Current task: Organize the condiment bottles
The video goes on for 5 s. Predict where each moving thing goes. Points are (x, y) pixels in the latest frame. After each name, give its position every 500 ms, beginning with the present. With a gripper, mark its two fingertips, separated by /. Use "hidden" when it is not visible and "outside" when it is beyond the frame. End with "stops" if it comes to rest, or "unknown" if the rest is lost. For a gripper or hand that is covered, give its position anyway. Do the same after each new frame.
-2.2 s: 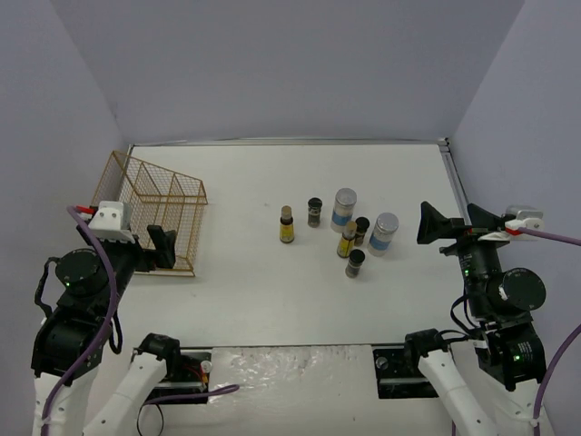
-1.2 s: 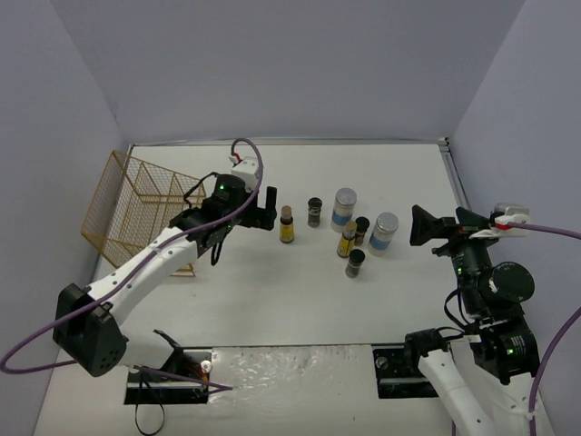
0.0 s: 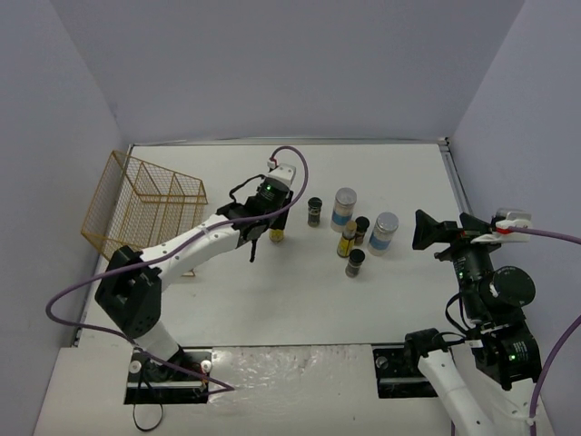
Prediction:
yellow-label bottle: (277, 224) (239, 188) hidden (160, 205) (159, 207) (159, 208) hidden hidden (159, 208) stops
robot's left gripper: (277, 213)/(284, 215) (185, 165)/(193, 164) (143, 178)/(150, 174) (149, 190)/(155, 186) (152, 197)/(158, 193) (148, 200)/(162, 189) (149, 198)/(177, 179) (239, 194)/(268, 199) (334, 211)/(356, 230) (347, 219)/(365, 236) (352, 227)/(357, 232)
robot's right gripper: (419, 210)/(459, 212) (419, 210)/(458, 212) (417, 214)/(456, 216) (416, 216)/(455, 217) (414, 217)/(453, 219) (413, 218)/(451, 219) stops

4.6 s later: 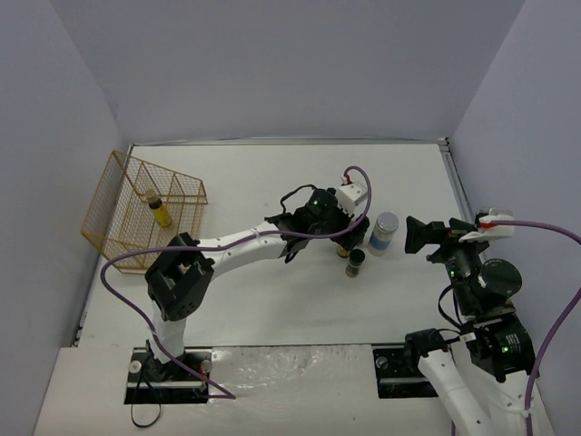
yellow-label bottle: (347, 240) (343, 242) (297, 221) hidden hidden hidden hidden hidden (153, 223) (153, 223) hidden
robot's left gripper: (347, 219)/(364, 236) (352, 227)/(357, 232) (325, 222)/(331, 226) (197, 186)/(205, 185) (130, 196)/(138, 192) (135, 201)/(142, 197) (144, 213)/(150, 209) (143, 214)/(151, 207) (139, 218)/(164, 201) (179, 194)/(210, 189) (184, 215)/(215, 215)
robot's right gripper: (409, 217)/(448, 217) (409, 217)/(447, 218) (408, 218)/(446, 218) (405, 219)/(443, 218) (409, 222)/(447, 221) (410, 225)/(448, 223) (409, 226)/(447, 224) (408, 226)/(446, 224) (408, 226)/(445, 224) (394, 213)/(429, 218) (377, 221)/(408, 230)

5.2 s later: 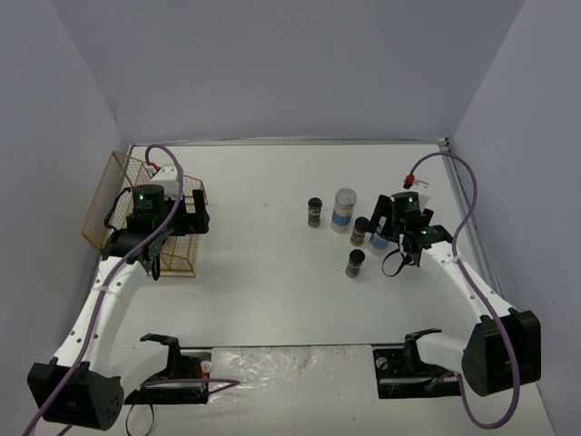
blue-label jar with silver lid: (383, 233) (386, 233) (379, 206) (321, 210) (278, 221) (271, 231) (271, 231) (269, 231) (266, 232) (251, 224) (165, 171)
robot's left gripper: (177, 216)/(209, 216) (175, 218)/(207, 217) (175, 217)/(207, 217) (175, 218)/(207, 217) (176, 217)/(208, 217) (187, 218)/(218, 219) (222, 218)/(251, 221) (262, 219)/(293, 223) (258, 223)/(286, 223) (251, 218)/(269, 218) (138, 166)/(158, 157)
robot's right gripper: (375, 224)/(402, 232) (383, 224)/(400, 229) (380, 203)/(398, 206) (299, 191)/(316, 183) (264, 226)/(278, 216) (259, 234)/(280, 220) (294, 210)/(326, 195) (343, 215)/(380, 209) (350, 219)/(386, 214) (349, 222)/(386, 216) (346, 224)/(382, 217)

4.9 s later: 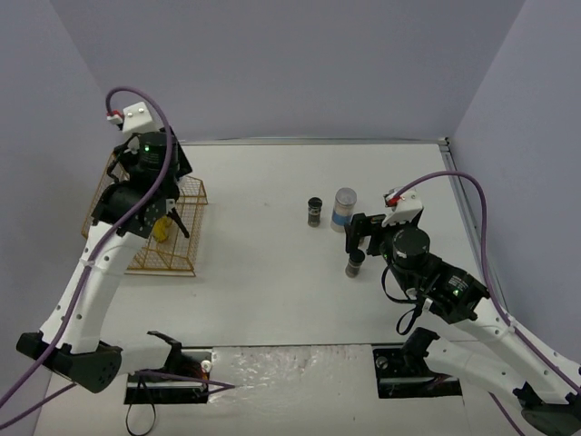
blue-label jar with silver lid: (165, 171) hidden hidden hidden hidden hidden hidden (135, 199) stops
blue-label jar with silver lid: (343, 210) (343, 210) (343, 210) (343, 210) (343, 210) (343, 210) (343, 210) (343, 210) (343, 210) (314, 212) (288, 219)
robot's left gripper: (158, 165)/(178, 157) (100, 172)/(118, 159) (100, 175)/(115, 163) (111, 185)/(125, 172) (118, 189)/(131, 177) (114, 191)/(135, 171) (118, 189)/(142, 167) (149, 183)/(180, 172) (198, 231)/(227, 238) (195, 225)/(225, 232) (186, 224)/(218, 229)
robot's right gripper: (347, 223)/(383, 217) (341, 227)/(376, 219) (339, 228)/(374, 220) (336, 231)/(370, 223) (334, 238)/(368, 229) (335, 239)/(368, 231) (332, 235)/(366, 228) (329, 207)/(361, 205) (334, 201)/(350, 200) (316, 212)/(332, 205) (276, 216)/(290, 206)

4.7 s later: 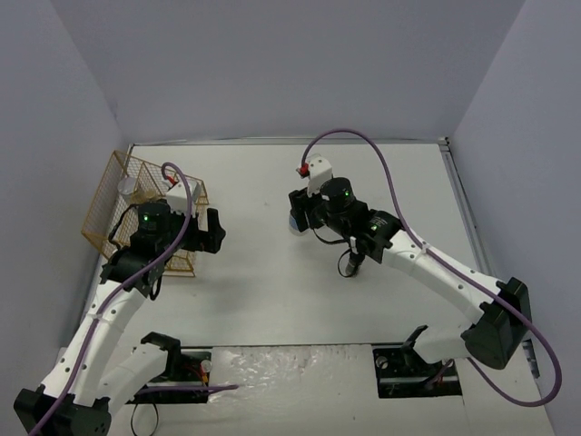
blue-label jar with silver lid: (300, 213) (278, 225) (267, 231) (267, 231) (267, 231) (267, 231) (249, 213) (224, 188) hidden hidden hidden
robot's left gripper: (194, 225)/(224, 232) (180, 223)/(213, 227) (191, 224)/(223, 229) (233, 229)/(260, 238) (254, 225)/(281, 236) (255, 219)/(282, 227) (257, 225)/(273, 229) (194, 175)/(216, 172) (100, 182)/(119, 170) (93, 199)/(108, 185) (105, 214)/(118, 201)
robot's right gripper: (293, 210)/(308, 201) (262, 232)/(274, 220) (259, 237)/(279, 217) (300, 226)/(330, 207) (329, 224)/(363, 211) (330, 228)/(363, 216) (330, 229)/(364, 217) stops

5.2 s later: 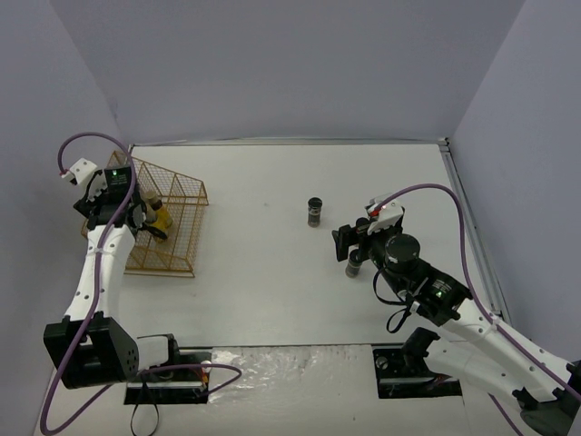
black-capped pepper shaker: (314, 212) (314, 212) (314, 212) (314, 212) (314, 212) (312, 210) (253, 186) (199, 186) (185, 204) stops
robot's left gripper: (106, 216)/(119, 202) (103, 218)/(125, 193) (149, 193)/(179, 178) (271, 191)/(298, 202) (303, 194)/(326, 207) (316, 200)/(323, 204) (269, 173)/(279, 175) (180, 176)/(191, 174) (183, 194)/(194, 191) (178, 198)/(207, 188) (186, 183)/(217, 179)
robot's right gripper: (334, 231)/(368, 219) (334, 231)/(368, 219) (342, 230)/(376, 224) (352, 221)/(386, 219) (357, 225)/(391, 223) (358, 227)/(392, 225) (357, 227)/(392, 225) (354, 227)/(388, 224) (355, 228)/(389, 225) (346, 234)/(379, 231) (341, 258)/(369, 257)

